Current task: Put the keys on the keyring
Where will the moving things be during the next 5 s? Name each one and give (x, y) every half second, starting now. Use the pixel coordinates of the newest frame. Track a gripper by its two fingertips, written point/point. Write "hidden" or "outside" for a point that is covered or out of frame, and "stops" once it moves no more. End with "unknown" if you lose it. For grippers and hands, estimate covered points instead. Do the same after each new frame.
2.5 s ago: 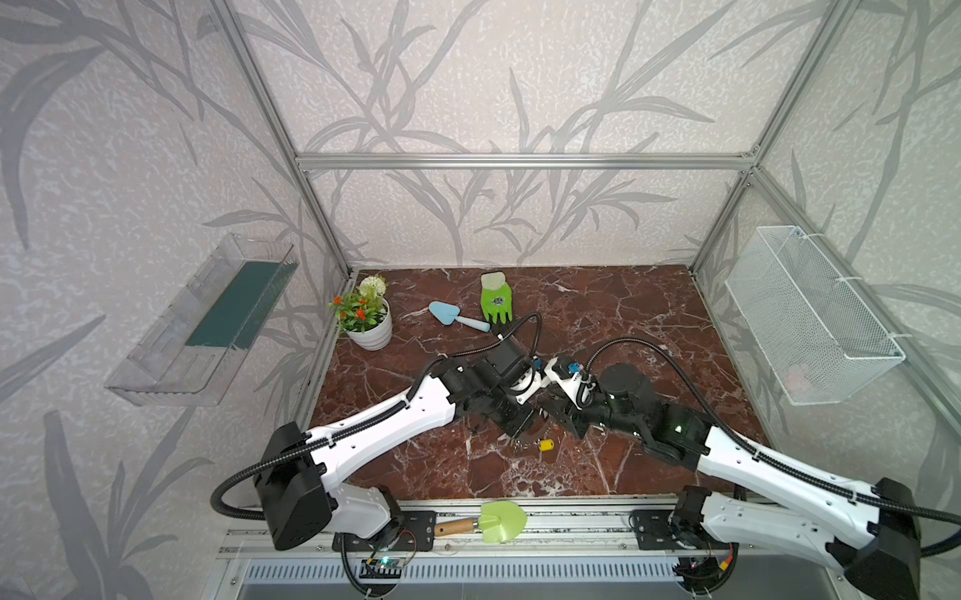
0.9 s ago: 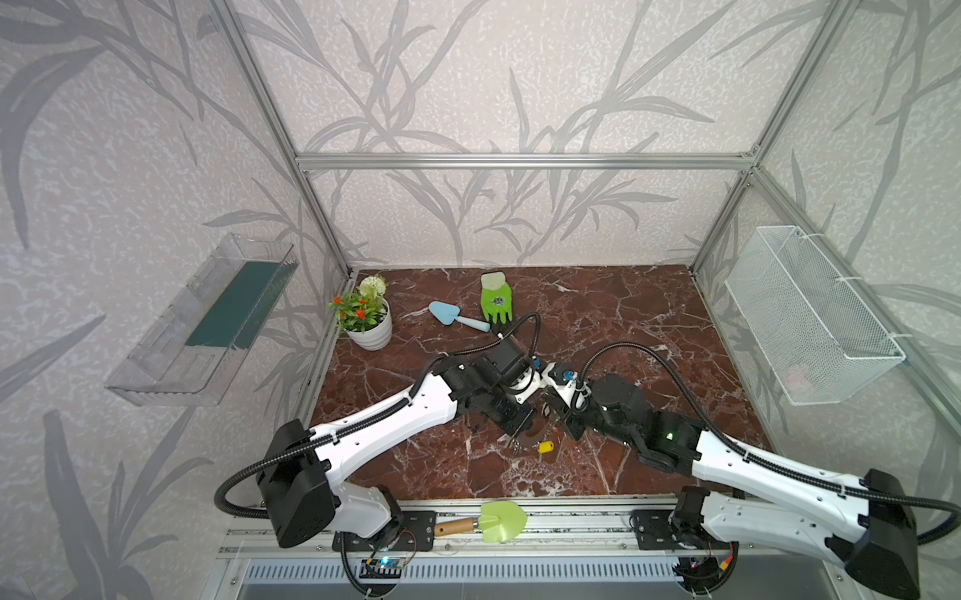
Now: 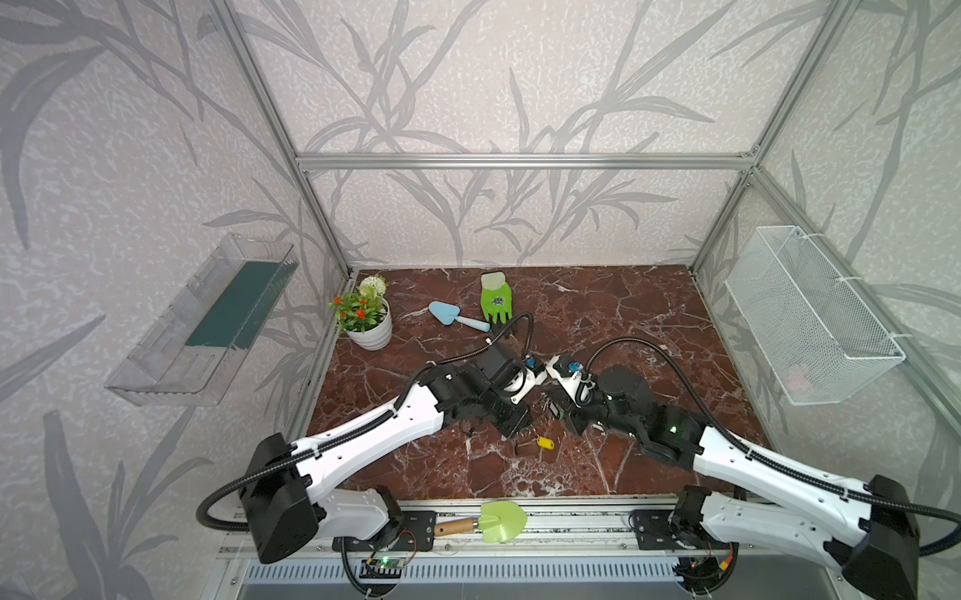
left gripper: (533, 409)/(530, 414) (520, 403)/(518, 408) (529, 408)/(527, 411) (538, 405)/(538, 408) (543, 405)/(543, 408) (545, 406)/(545, 409) (544, 404)/(544, 407) (540, 397)/(540, 400) (535, 389)/(535, 392) (530, 382)/(530, 385) (530, 380)/(530, 383)
right gripper: (547, 390)/(545, 394) (544, 384)/(542, 388) (541, 400)/(541, 403) (541, 405)/(541, 408) (543, 404)/(543, 407) (544, 403)/(544, 406) (544, 401)/(544, 406) (550, 382)/(546, 402) (575, 359)/(558, 383) (575, 361)/(555, 380) (565, 368)/(552, 385)

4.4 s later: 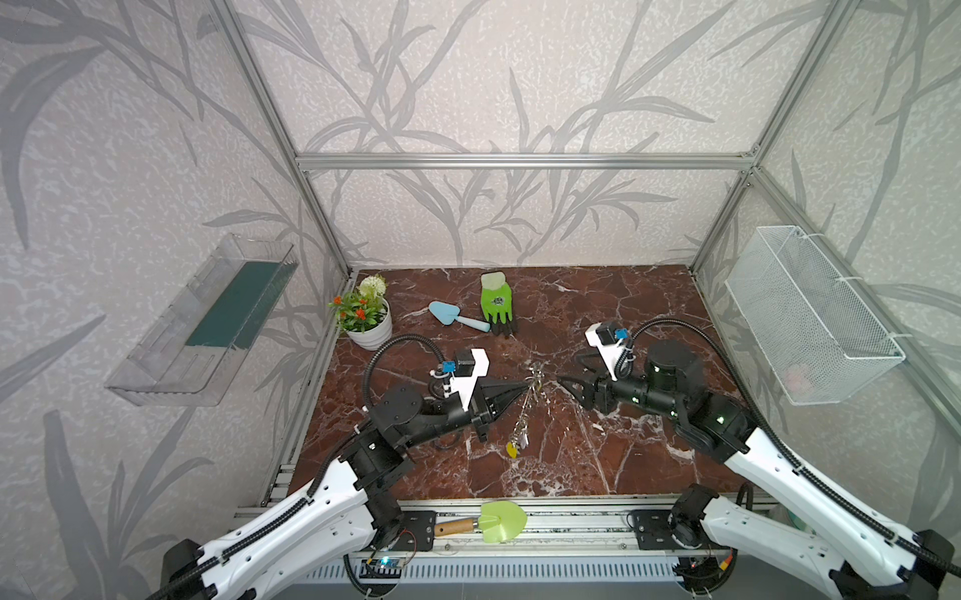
right gripper: (577, 360)/(556, 379) (567, 367)/(552, 384) (557, 375)/(549, 388) (547, 382)/(545, 393) (553, 377)/(550, 386) (562, 368)/(557, 380) (559, 372)/(550, 394) (547, 381)/(546, 391) (551, 379)/(549, 386) (561, 376)/(556, 392) (568, 384)/(561, 407)

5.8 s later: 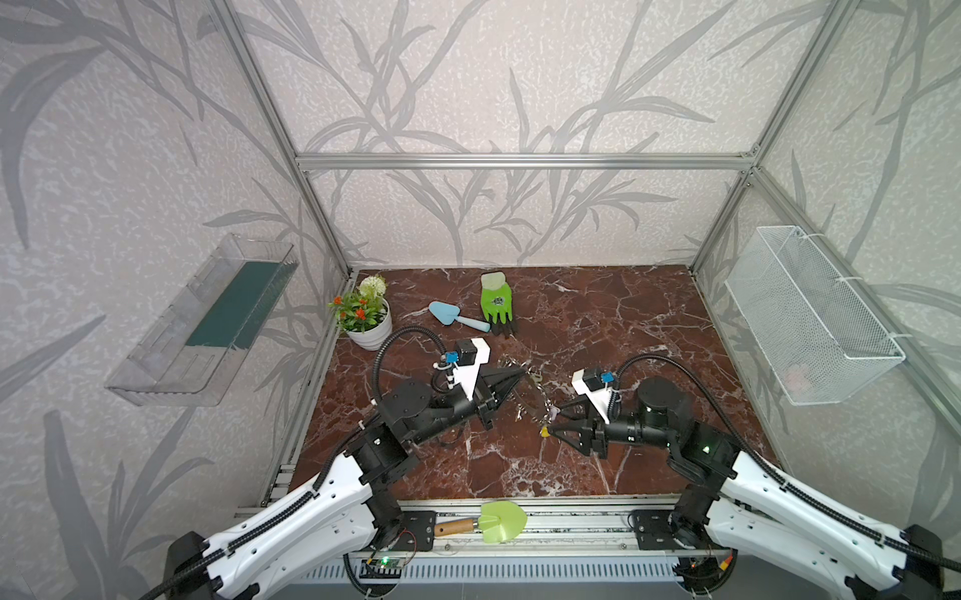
metal keyring with tagged keys: (535, 400) (532, 396) (513, 406) (520, 406) (553, 384) (554, 395) (542, 414) stops
left gripper: (526, 369)/(526, 372) (518, 365)/(518, 368) (502, 375)/(502, 378) (511, 381)/(510, 385) (552, 361)/(551, 366) (543, 382)/(540, 390) (499, 387)/(499, 406) (468, 366)/(469, 387) (443, 359)/(418, 372) (419, 354)/(366, 369) (417, 351)/(363, 366)
right gripper: (559, 409)/(548, 429) (548, 418)/(544, 422) (553, 412)/(544, 424) (567, 398)/(553, 415) (593, 383)/(574, 397) (598, 383)/(582, 393) (591, 381)/(581, 389) (606, 367)/(600, 381) (628, 362)/(627, 383) (625, 360)/(625, 378) (619, 357)/(618, 374)

